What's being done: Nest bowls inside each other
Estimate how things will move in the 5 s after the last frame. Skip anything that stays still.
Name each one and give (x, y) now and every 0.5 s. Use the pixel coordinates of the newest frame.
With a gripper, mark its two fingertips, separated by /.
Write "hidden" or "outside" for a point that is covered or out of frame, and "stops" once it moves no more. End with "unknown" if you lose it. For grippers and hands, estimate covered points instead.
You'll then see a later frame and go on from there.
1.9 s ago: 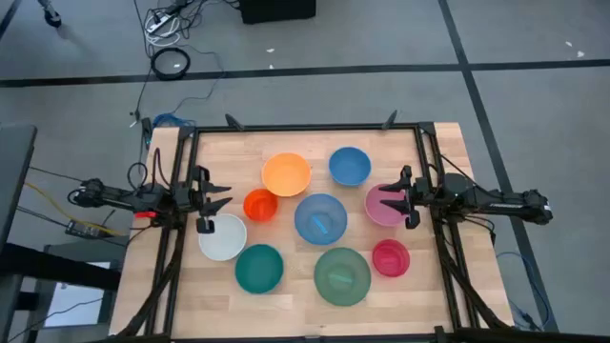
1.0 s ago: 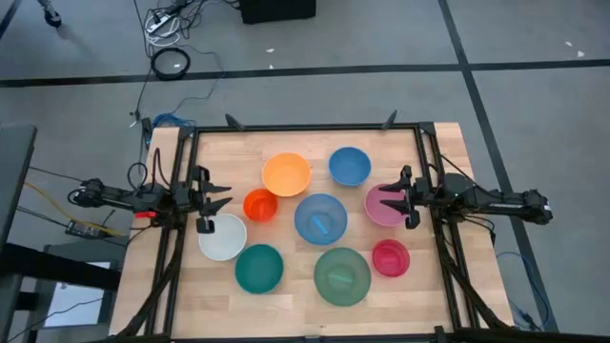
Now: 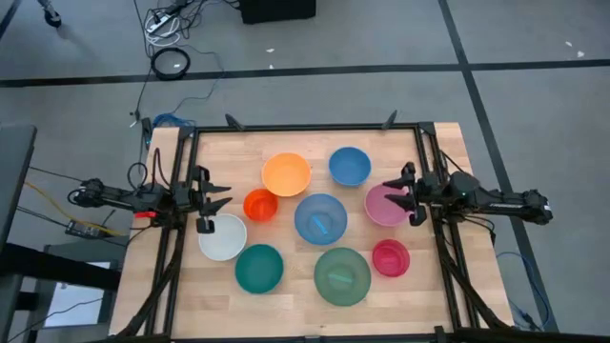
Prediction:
translucent blue bowl: (320, 219) (320, 219) (320, 219) (320, 219) (320, 219) (320, 219) (320, 219) (321, 219) (325, 221) (333, 227) (350, 258)
robot's left gripper: (231, 189)/(232, 199) (230, 189)/(230, 198) (229, 182)/(230, 190) (251, 182)/(254, 191) (253, 194)/(257, 201) (254, 194)/(259, 201) (254, 193)/(259, 200) (254, 191)/(259, 198) (254, 188)/(259, 195) (254, 187)/(258, 194) (249, 204)/(252, 212)
robot's right gripper: (385, 195)/(383, 184) (400, 185)/(395, 176) (400, 184)/(395, 175) (363, 182)/(365, 174) (343, 203)/(349, 196) (342, 206)/(349, 200) (341, 211)/(347, 205) (339, 212)/(345, 206) (340, 206)/(341, 206) (339, 201)/(339, 201) (352, 238)/(352, 238)

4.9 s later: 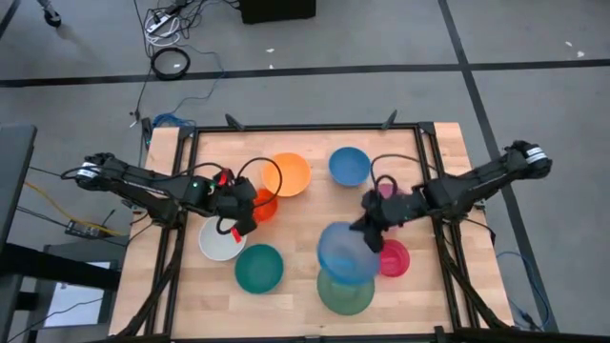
translucent blue bowl: (349, 253) (353, 274) stops
light orange bowl: (286, 174) (286, 174) (286, 174) (286, 174) (286, 174) (286, 174) (286, 174) (287, 171) (315, 200) (342, 233) (355, 255)
robot's left gripper: (249, 196)/(253, 204) (246, 225)/(247, 233) (256, 216)/(257, 225) (269, 193)/(270, 201) (269, 193)/(271, 201) (282, 187)/(281, 195) (284, 193)/(283, 201) (288, 190)/(288, 196) (317, 210)/(317, 210) (323, 264)/(323, 265) (345, 272)/(344, 274)
robot's right gripper: (350, 230)/(350, 230) (353, 246)/(353, 246) (352, 250)/(353, 243) (350, 242)/(352, 234) (349, 250)/(351, 242) (360, 219)/(362, 211) (364, 214)/(365, 206) (360, 219)/(362, 211) (362, 210)/(365, 203) (372, 194)/(375, 188) (380, 187)/(382, 181)

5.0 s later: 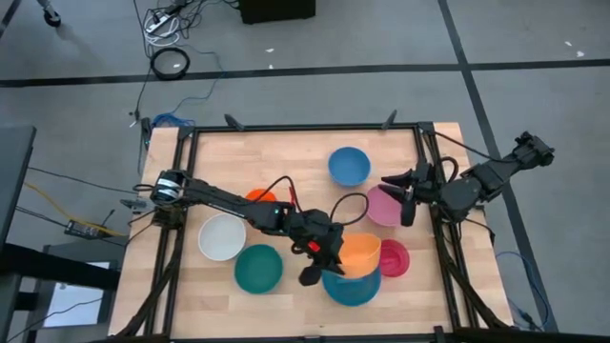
light orange bowl: (355, 255) (352, 273) stops
dark teal bowl: (259, 269) (259, 269) (259, 269) (259, 269) (259, 269) (259, 268) (259, 268) (259, 267) (272, 271) (311, 266) (343, 262)
robot's left gripper: (345, 272)/(344, 274) (343, 284)/(341, 290) (333, 309)/(332, 315) (295, 299)/(297, 306) (265, 289)/(264, 297) (259, 289)/(259, 296) (261, 290)/(261, 297) (261, 286)/(261, 292) (274, 297)/(274, 297) (334, 276)/(334, 276) (336, 286)/(336, 286)
robot's right gripper: (380, 187)/(382, 181) (375, 210)/(375, 203) (382, 214)/(383, 207) (381, 217)/(383, 211) (378, 222)/(380, 216) (376, 222)/(378, 216) (376, 222)/(378, 215) (376, 221)/(378, 215) (376, 220)/(378, 214) (376, 214)/(378, 207) (385, 203)/(387, 197)

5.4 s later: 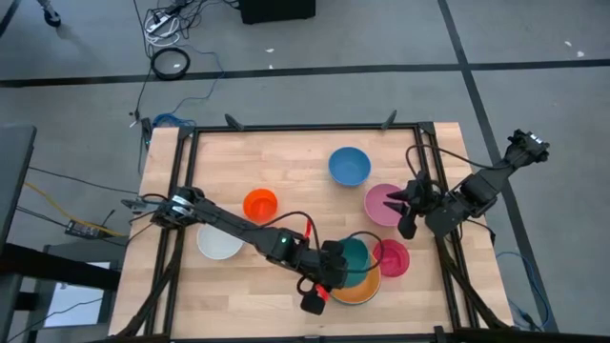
light pink bowl: (387, 205) (387, 205) (387, 205) (387, 204) (388, 201) (392, 194) (396, 192) (400, 189) (389, 211) (373, 239) (359, 263)
robot's left gripper: (341, 288)/(340, 289) (343, 288)/(341, 294) (317, 251)/(316, 258) (273, 221)/(274, 228) (257, 229)/(259, 237) (255, 235)/(257, 242) (255, 236)/(257, 244) (255, 236)/(257, 243) (253, 239)/(255, 246) (229, 254)/(231, 261) (216, 253)/(219, 259)
robot's right gripper: (385, 203)/(387, 197) (385, 204)/(387, 198) (395, 211)/(398, 204) (384, 223)/(389, 212) (380, 222)/(386, 211) (380, 216)/(386, 205) (385, 214)/(391, 204) (391, 210)/(395, 204) (388, 210)/(388, 210) (368, 268)/(368, 268) (367, 285)/(365, 280)

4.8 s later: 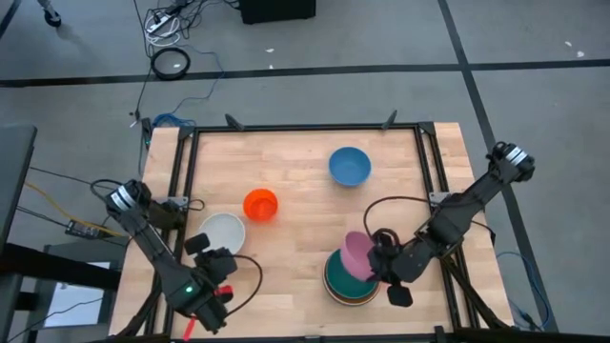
light pink bowl: (363, 256) (352, 273) stops
white bowl: (221, 236) (221, 236) (221, 236) (223, 237) (224, 238) (224, 238) (223, 240) (246, 237) (308, 247) (337, 255) (350, 269)
robot's left gripper: (220, 257)/(223, 263) (215, 246)/(218, 252) (225, 245)/(225, 251) (226, 253)/(226, 259) (219, 272)/(220, 280) (221, 266)/(222, 276) (223, 262)/(224, 268) (253, 262)/(253, 263) (316, 259)/(316, 260) (331, 283)/(331, 284) (335, 279)/(333, 285)
robot's right gripper: (368, 281)/(368, 280) (368, 285)/(365, 273) (373, 269)/(370, 256) (372, 268)/(369, 255) (372, 267)/(369, 254) (371, 267)/(369, 254) (371, 267)/(369, 254) (373, 241)/(374, 229) (376, 206)/(381, 196) (384, 189)/(390, 180) (384, 191)/(390, 182)

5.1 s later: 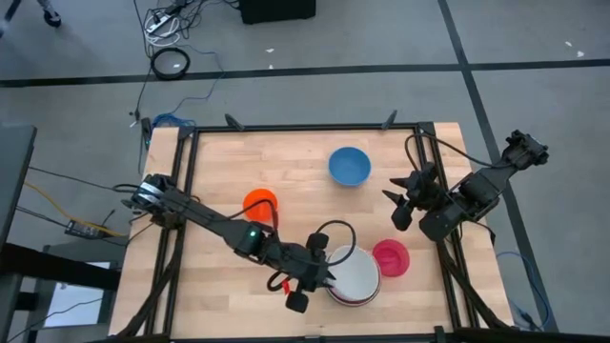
opaque blue bowl: (350, 167) (350, 167) (350, 167) (350, 167) (349, 166) (349, 185) (351, 217) (354, 249) (356, 266) stops
robot's left gripper: (335, 279)/(333, 286) (300, 229)/(301, 236) (277, 221)/(279, 228) (273, 223)/(275, 230) (273, 221)/(275, 228) (273, 221)/(275, 228) (271, 217)/(274, 224) (261, 192)/(264, 198) (254, 200)/(256, 205) (267, 230)/(267, 235) (263, 224)/(263, 228)
robot's right gripper: (384, 191)/(390, 182) (365, 183)/(372, 174) (332, 184)/(337, 176) (333, 179)/(339, 172) (335, 185)/(341, 177) (342, 180)/(342, 180) (364, 224)/(364, 224) (365, 284)/(365, 284) (364, 292)/(362, 281) (385, 280)/(380, 266) (387, 269)/(383, 255)

